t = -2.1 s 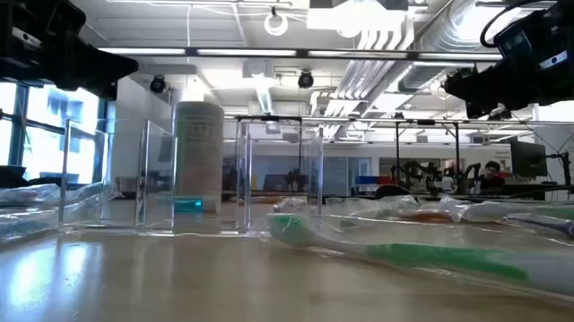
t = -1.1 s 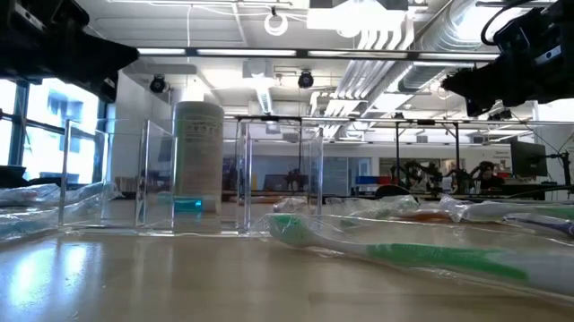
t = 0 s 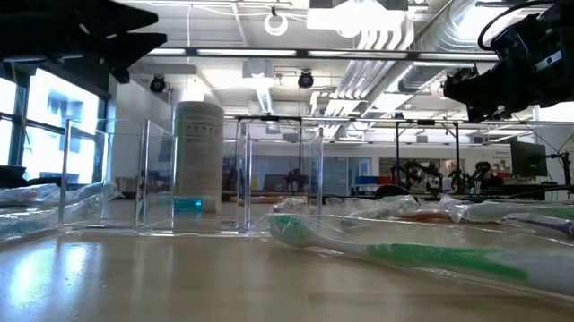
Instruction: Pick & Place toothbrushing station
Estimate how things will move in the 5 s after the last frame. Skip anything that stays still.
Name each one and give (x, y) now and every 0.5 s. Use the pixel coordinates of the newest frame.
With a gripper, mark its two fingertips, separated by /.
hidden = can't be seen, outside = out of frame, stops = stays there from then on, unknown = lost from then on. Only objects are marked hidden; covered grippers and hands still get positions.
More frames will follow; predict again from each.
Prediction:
small blue mouthwash bottle: (187, 205) (187, 205) (187, 205) (187, 205) (187, 205) (187, 205) (187, 205) (187, 205) (192, 200) (246, 144) (318, 67)
robot's left gripper: (171, 37)/(162, 18) (229, 54)/(226, 46) (208, 120)/(207, 116) (200, 165)/(198, 165) (201, 174)/(198, 178) (203, 175)/(199, 176) (199, 182)/(193, 186) (187, 217)/(179, 225) (188, 218)/(185, 222) (267, 151)/(269, 150) (351, 17)/(352, 0)
robot's right gripper: (443, 95)/(443, 95) (445, 104)/(445, 105) (445, 107)/(445, 107) (443, 110)/(442, 110) (442, 118)/(442, 118) (442, 118)/(442, 118) (442, 119)/(442, 119) (442, 120)/(442, 120) (442, 119)/(442, 120) (442, 76)/(442, 77) (455, 19)/(455, 19)

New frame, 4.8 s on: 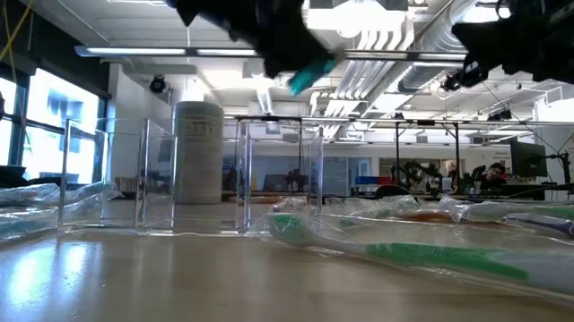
small blue mouthwash bottle: (315, 72) (324, 60) (333, 47) (342, 35) (333, 43) (325, 52) (321, 56) (319, 55) (320, 57) (322, 61) (304, 58)
robot's left gripper: (332, 64)/(335, 54) (355, 29)/(357, 11) (358, 29)/(358, 10) (357, 32)/(357, 13) (350, 41)/(350, 21) (340, 58)/(341, 37) (337, 62)/(340, 40) (338, 60)/(340, 37) (337, 60)/(339, 39) (343, 56)/(347, 22) (263, 66)/(264, 47)
robot's right gripper: (453, 28)/(453, 28) (463, 8)/(463, 8) (439, 18)/(434, 22) outside/(395, 0) (357, 30)/(345, 28) (355, 43)/(342, 33) (354, 42)/(339, 28) (345, 42)/(335, 31) (341, 46)/(335, 39) (346, 51)/(341, 43) (368, 40)/(362, 33)

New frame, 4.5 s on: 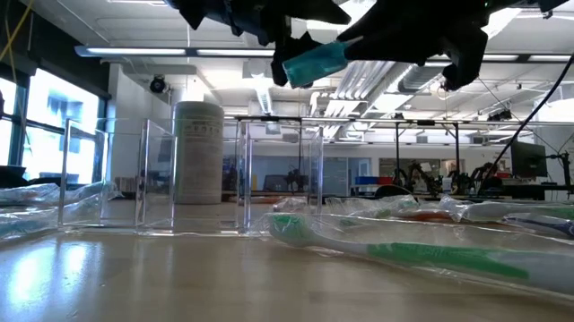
small blue mouthwash bottle: (322, 61) (304, 58) (286, 55) (279, 63) (289, 88) (299, 112) (295, 123) (309, 143) (324, 158) (335, 163) (343, 168)
clear acrylic organizer: (192, 176) (192, 176) (192, 176) (205, 176) (239, 177) (272, 177) (280, 179) (301, 181) (321, 181) (333, 181) (339, 182)
robot's left gripper: (343, 56)/(347, 22) (263, 66)/(264, 47) (121, 110)/(106, 95) (108, 152)/(85, 141) (158, 161)/(147, 153) (174, 161)/(167, 158) (167, 163)/(157, 161) stops
robot's right gripper: (346, 51)/(341, 43) (368, 40)/(362, 33) (329, 19)/(320, 18) (292, 27)/(283, 26) (316, 47)/(305, 48) (316, 77)/(303, 81) (305, 91)/(296, 93) (317, 113)/(309, 116) (331, 128)/(323, 130) (342, 136)/(336, 138) (345, 142)/(338, 145)

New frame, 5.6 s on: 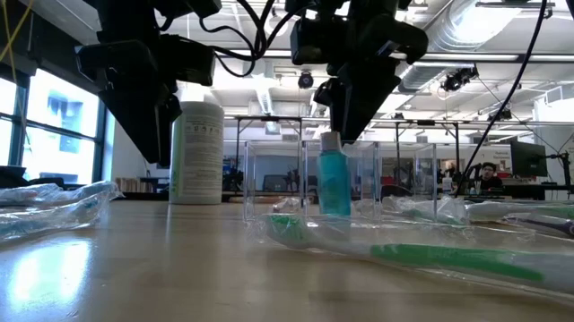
wrapped green and white toothbrush: (499, 207) (499, 207) (499, 207) (499, 207) (499, 207) (499, 207) (499, 207) (498, 192) (498, 167) (490, 138) (457, 89)
robot's left gripper: (165, 163)/(154, 161) (165, 163)/(154, 160) (163, 164)/(153, 160) (153, 165)/(140, 157) (156, 164)/(143, 156) (171, 161)/(156, 152) (171, 161)/(155, 152) (171, 161)/(155, 152) (178, 158)/(163, 149) (171, 161)/(156, 155) (205, 106)/(197, 94)
robot's right gripper: (346, 141)/(337, 146) (340, 114)/(332, 117) (427, 93)/(418, 98) (484, 106)/(473, 107) (486, 133)/(490, 135) (490, 164)/(477, 161) (499, 198)/(485, 192) (498, 222)/(484, 217) (510, 187)/(508, 186) (484, 135)/(483, 134) (452, 96)/(452, 95)

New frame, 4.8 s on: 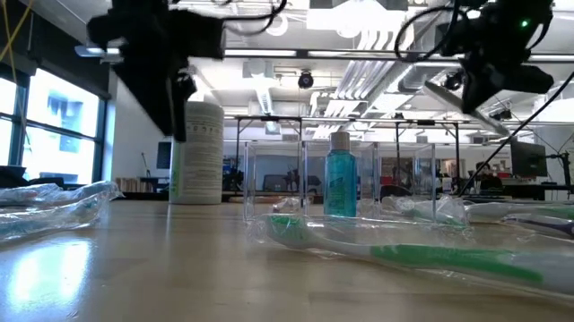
wrapped green and white toothbrush: (467, 109) (440, 58) (423, 13) (408, 2) (379, 3) hidden hidden hidden hidden hidden hidden
robot's left gripper: (184, 137)/(172, 131) (246, 56)/(241, 35) outside outside outside (311, 1)/outside outside outside outside outside outside
robot's right gripper: (461, 108)/(461, 108) (436, 63)/(436, 62) outside outside (394, 14)/(394, 12) (356, 13)/(355, 11) outside outside outside stops

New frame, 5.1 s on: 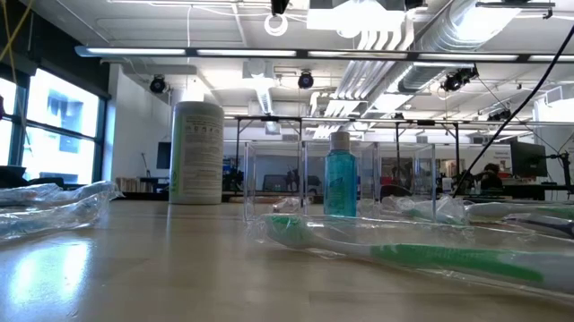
wrapped green and white toothbrush: hidden hidden (329, 3) (326, 6) (326, 7) (317, 11) (307, 25) (247, 55) (260, 60) (272, 84) (280, 103)
robot's left gripper: outside outside outside outside outside outside (325, 4)/(325, 3) (272, 33)/(272, 33) (293, 14)/(293, 14) (303, 19)/(304, 19) (300, 73)/(300, 72)
robot's right gripper: outside outside outside outside outside outside (452, 35)/(463, 44) (457, 70)/(469, 77) stops

